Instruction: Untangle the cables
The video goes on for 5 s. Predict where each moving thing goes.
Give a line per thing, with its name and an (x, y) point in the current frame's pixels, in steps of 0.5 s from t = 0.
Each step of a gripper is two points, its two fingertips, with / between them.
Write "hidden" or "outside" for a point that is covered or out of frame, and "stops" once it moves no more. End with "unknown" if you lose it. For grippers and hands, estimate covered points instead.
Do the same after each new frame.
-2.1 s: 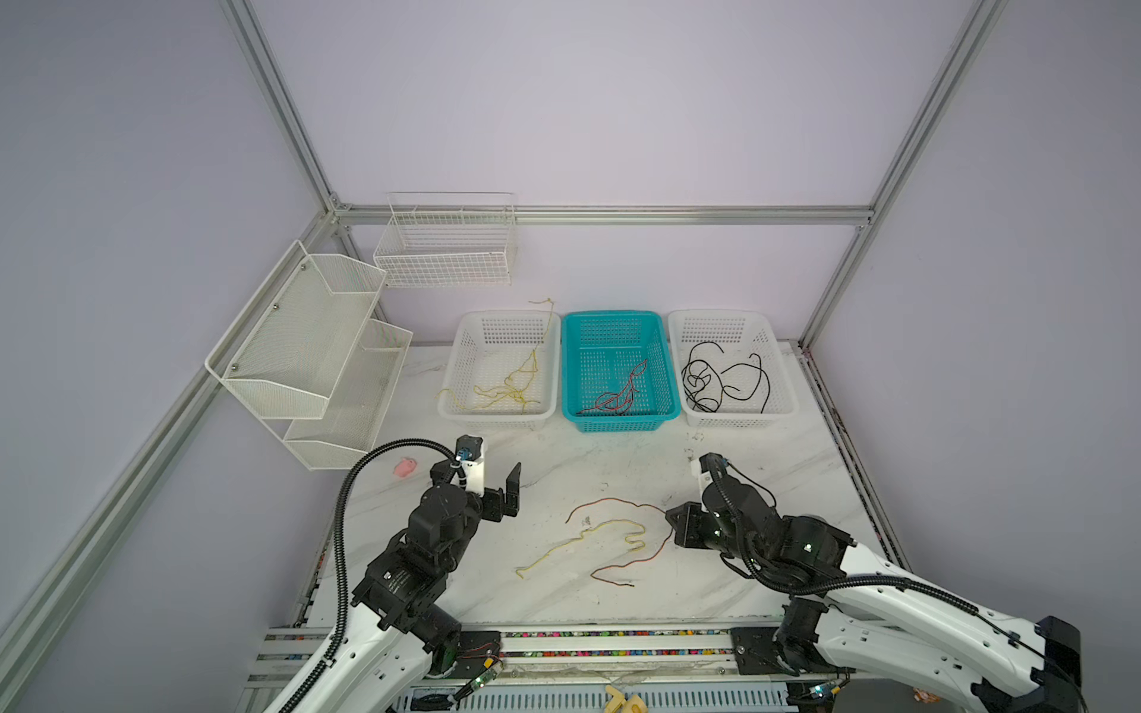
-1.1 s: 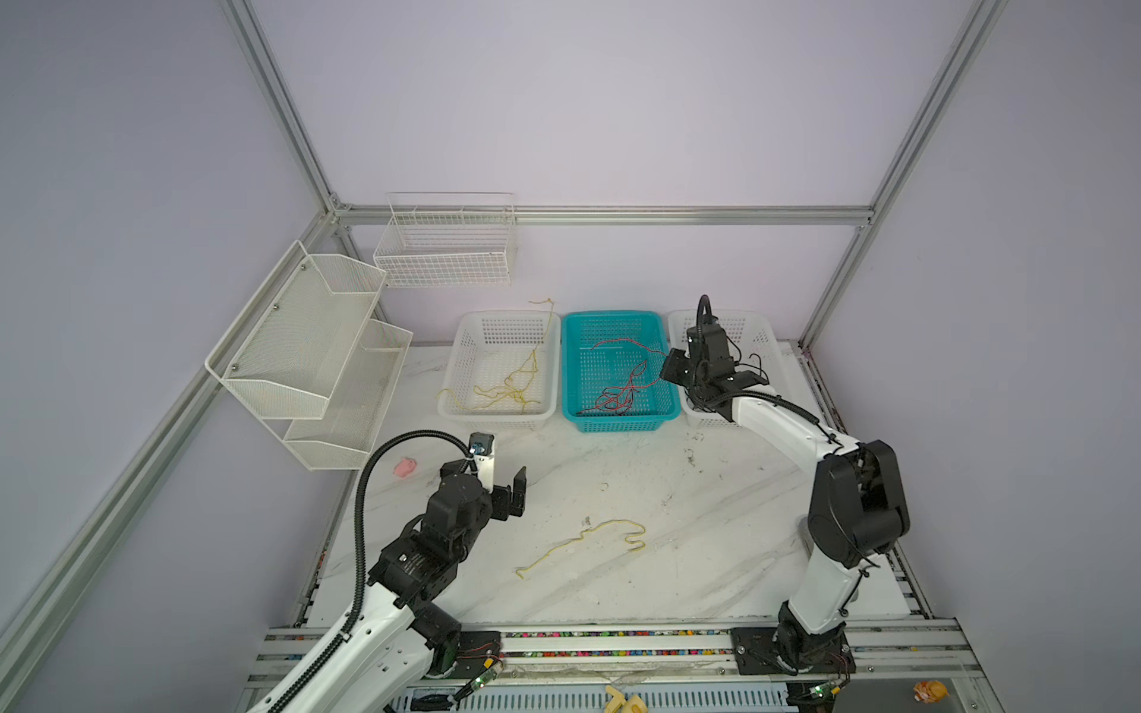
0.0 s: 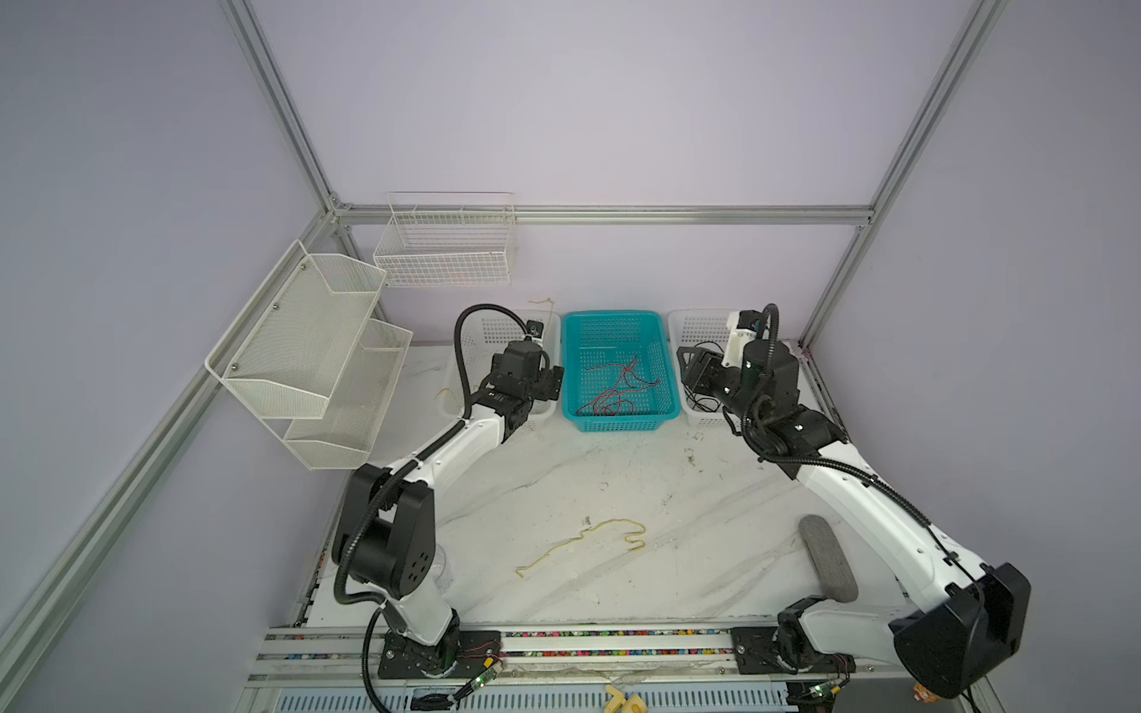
robot's left gripper: (510, 360)/(553, 369) (527, 330)/(562, 338) (540, 323)/(566, 328) (544, 313)/(567, 316) (541, 312)/(553, 313) (542, 310)/(543, 310) (532, 302)/(534, 302) (525, 323)/(542, 325) (523, 349)/(544, 352) (522, 339)/(539, 342) (514, 343)/(531, 345)
robot's right gripper: (680, 351)/(702, 356) (702, 402)/(721, 405) (710, 431)/(726, 430) (700, 447)/(713, 446) (697, 447)/(710, 446) stops

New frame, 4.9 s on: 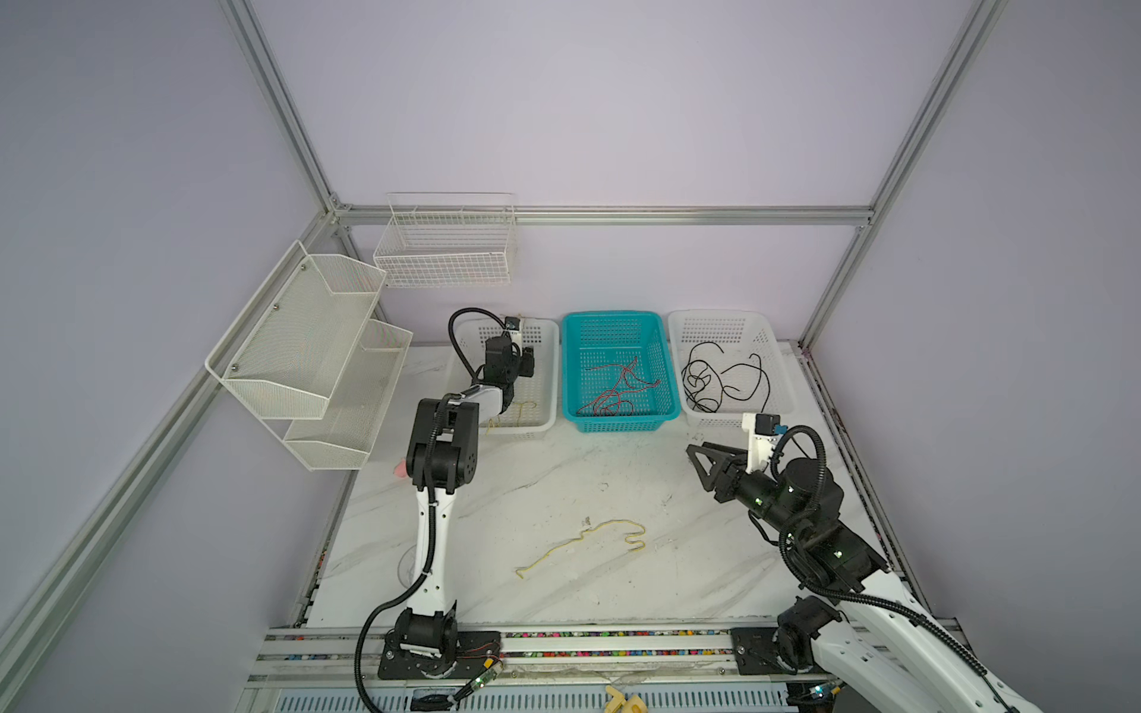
robot's left gripper: (515, 343)/(532, 345) (510, 334)/(528, 336) (495, 329)/(528, 331) (492, 339)/(523, 342) (500, 349)/(523, 352) (508, 344)/(515, 346) (512, 332)/(514, 332) (509, 322)/(511, 322) (509, 350)/(510, 351) (505, 365)/(511, 366) (479, 334)/(513, 335)

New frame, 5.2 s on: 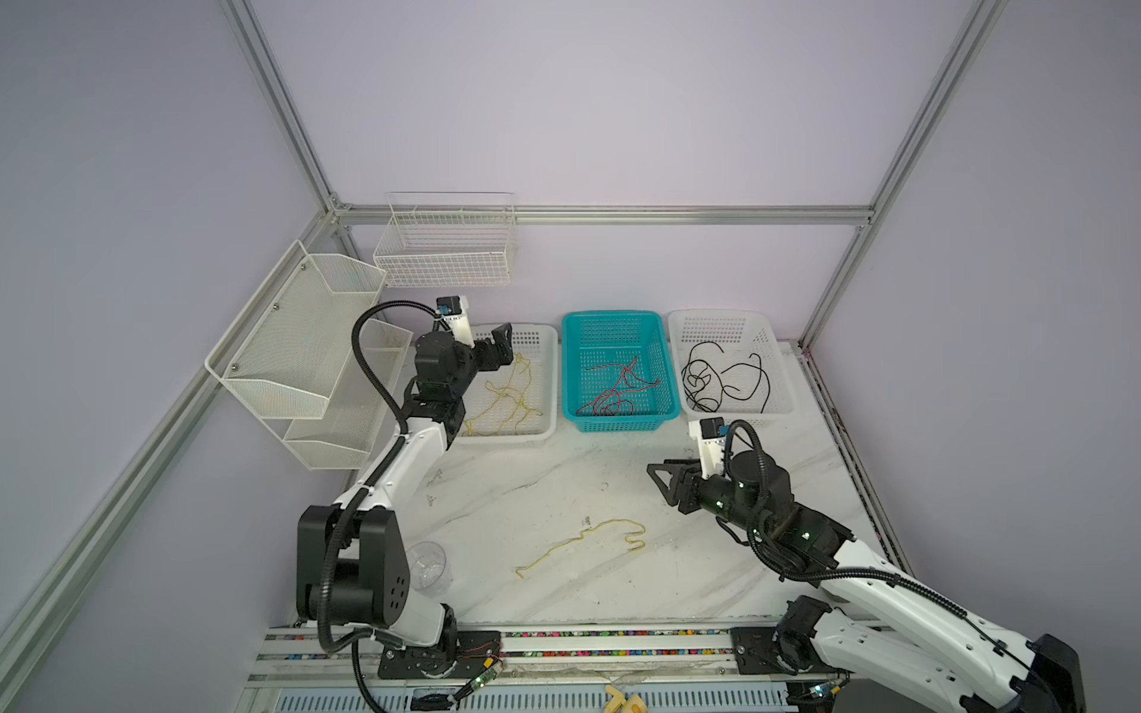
yellow cable: (587, 540) (587, 540) (587, 540) (587, 540) (585, 539) (582, 540) (581, 540) (555, 474) (527, 408) (511, 380) (511, 388)
robot's left gripper: (469, 329)/(509, 326) (551, 441)/(587, 452) (579, 511)/(609, 534) (606, 522)/(634, 547) (621, 520)/(640, 536) (629, 530)/(635, 535) (629, 510)/(630, 511) (593, 427)/(594, 428) (526, 308)/(528, 308) (510, 311)/(511, 312) (506, 338)/(516, 341)
robot's right gripper: (651, 466)/(666, 462) (655, 469)/(671, 466) (658, 470)/(676, 467) (669, 469)/(695, 468) (690, 461)/(724, 464) (695, 460)/(730, 464) (699, 460)/(734, 465) (697, 459)/(733, 465) (686, 455)/(722, 461) stops

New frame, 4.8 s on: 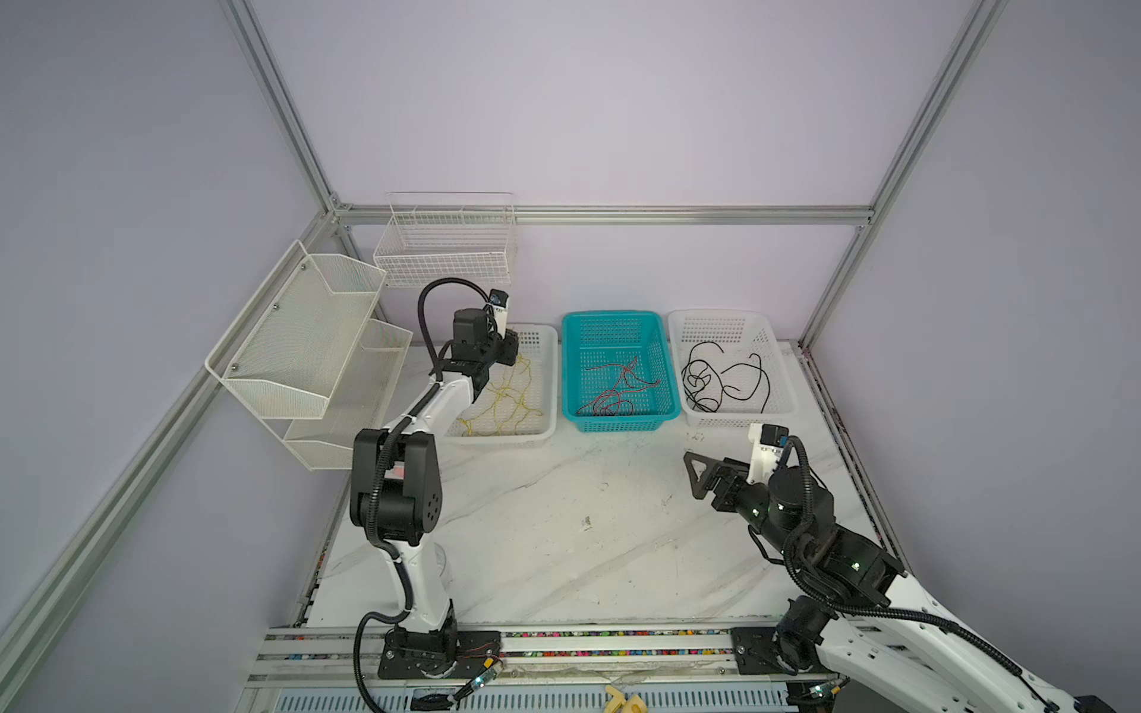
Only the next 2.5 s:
robot's left gripper: (506, 330)/(511, 331) (497, 333)/(521, 338) (458, 358)/(504, 353) (434, 429)/(480, 416) (426, 433)/(471, 423) (425, 424)/(469, 416)
robot's right gripper: (687, 455)/(723, 461) (687, 453)/(723, 459) (720, 423)/(764, 439) (743, 407)/(788, 428) (740, 412)/(782, 427) (738, 405)/(780, 415)

